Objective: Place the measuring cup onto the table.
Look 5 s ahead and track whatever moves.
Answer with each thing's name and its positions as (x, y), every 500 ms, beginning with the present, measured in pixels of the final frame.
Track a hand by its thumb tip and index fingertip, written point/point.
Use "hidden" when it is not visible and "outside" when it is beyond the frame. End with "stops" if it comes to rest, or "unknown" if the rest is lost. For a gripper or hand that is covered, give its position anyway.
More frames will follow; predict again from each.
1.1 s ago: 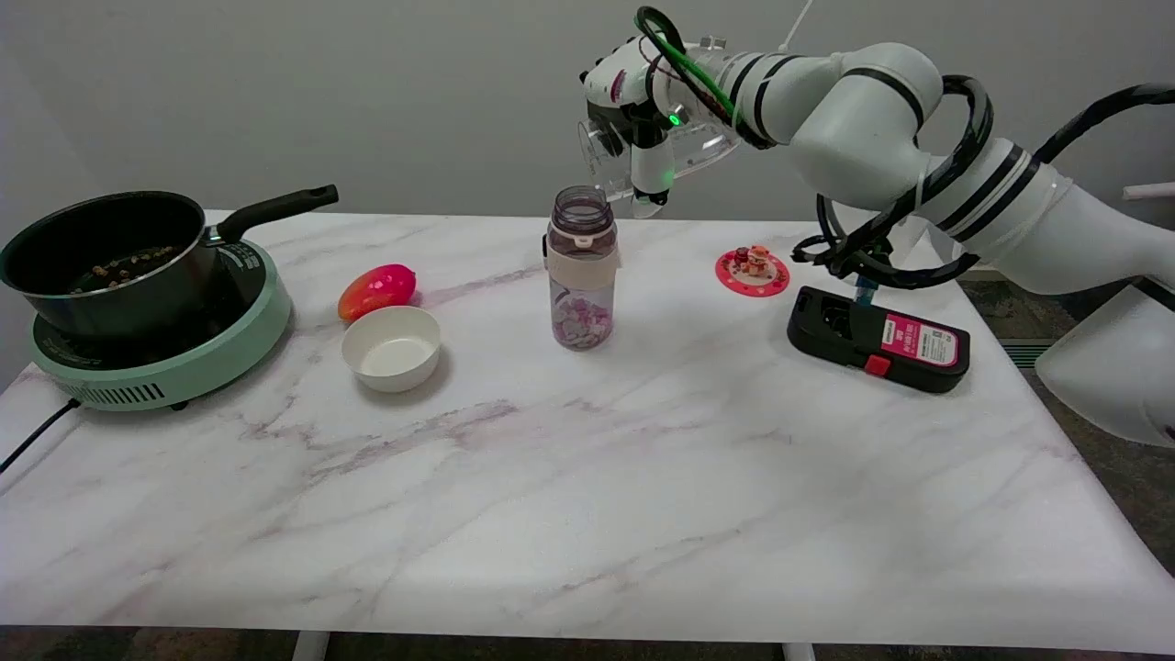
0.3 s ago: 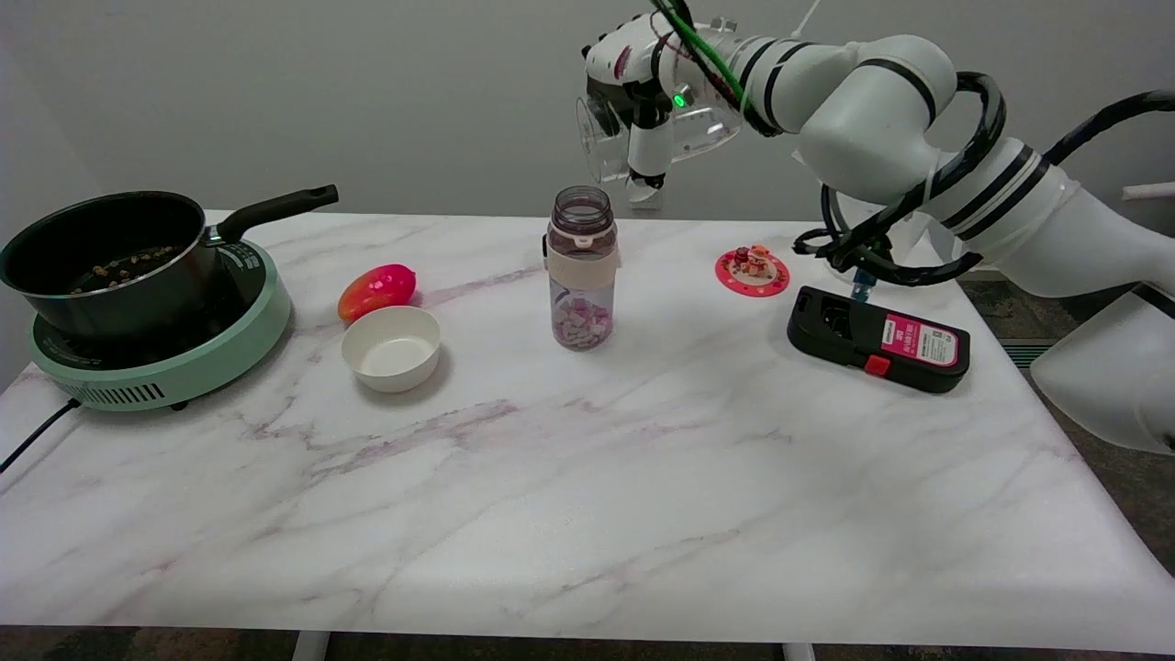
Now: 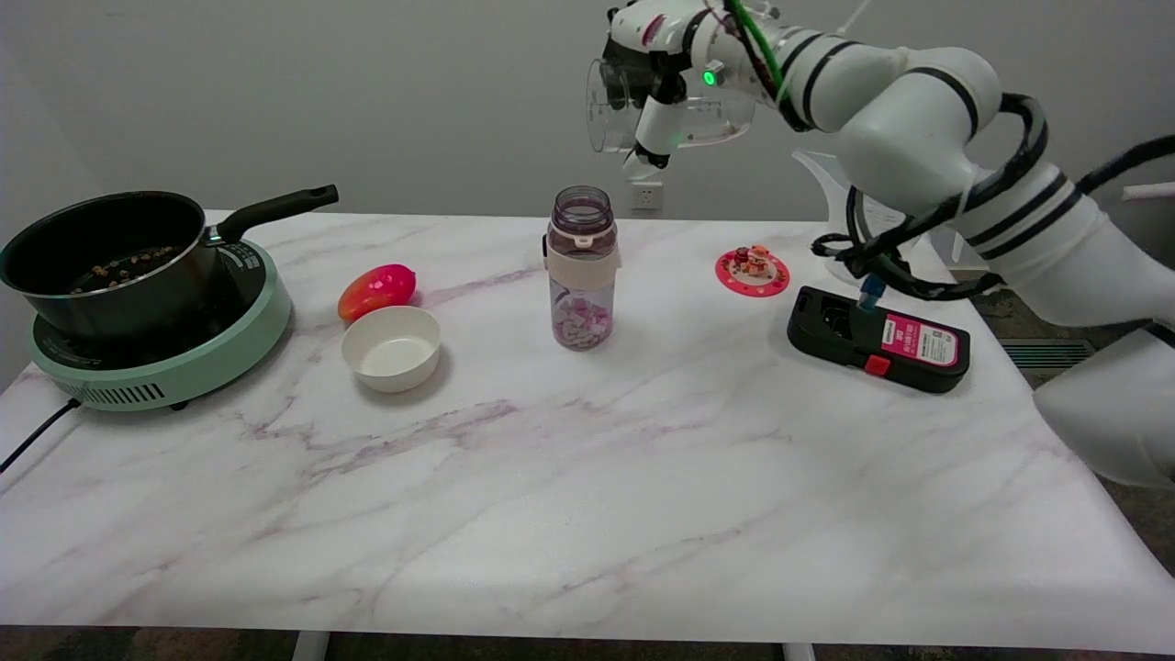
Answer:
clear measuring cup: (668, 101) (705, 125) (734, 171) (727, 231) (712, 288) (714, 305) (709, 288) (715, 281) (721, 273) (724, 277) (716, 296)
five-fingered robot hand: (630, 173)/(613, 99) (646, 173)/(655, 106) (674, 202)/(692, 141) (674, 250)/(688, 193) (665, 294)/(678, 241) (674, 308)/(685, 255) (668, 292)/(683, 239) (669, 283)/(691, 232) (670, 275)/(700, 226) (668, 275)/(704, 227) (659, 292)/(697, 244)

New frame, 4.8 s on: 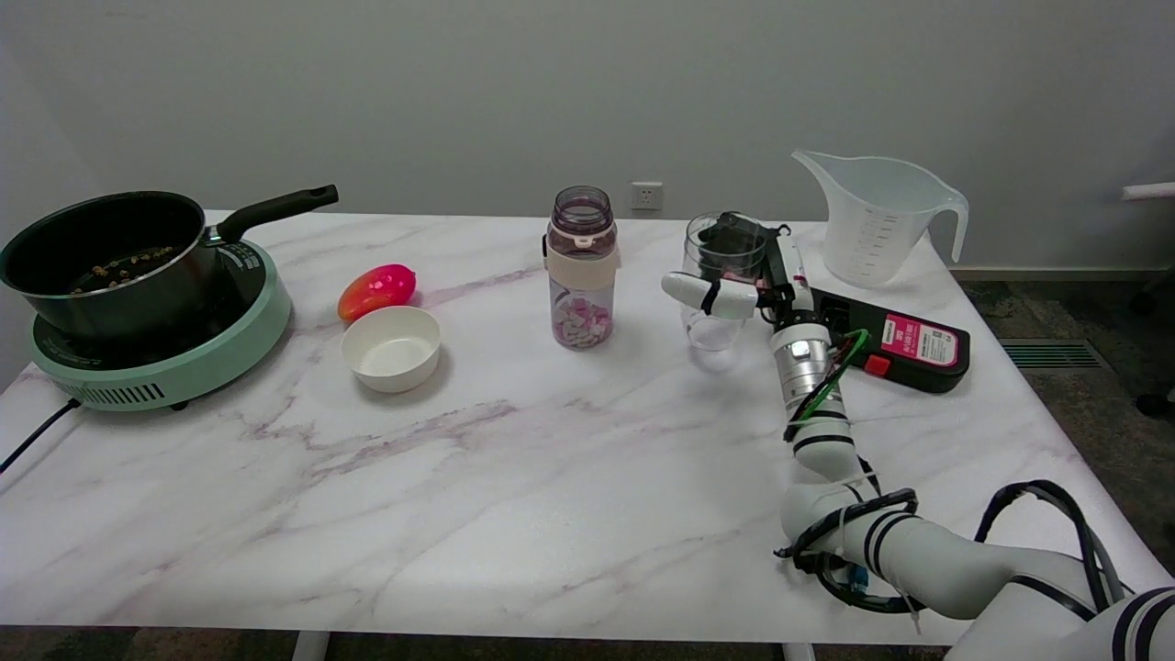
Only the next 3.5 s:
clear measuring cup: (722, 290) (709, 305) (705, 312) stops
five-fingered robot hand: (665, 283)/(701, 235) (652, 307)/(690, 257) (654, 310)/(685, 268) (660, 340)/(688, 255) (668, 360)/(696, 245) (693, 360)/(727, 237) (742, 355)/(783, 227) (791, 350)/(839, 217)

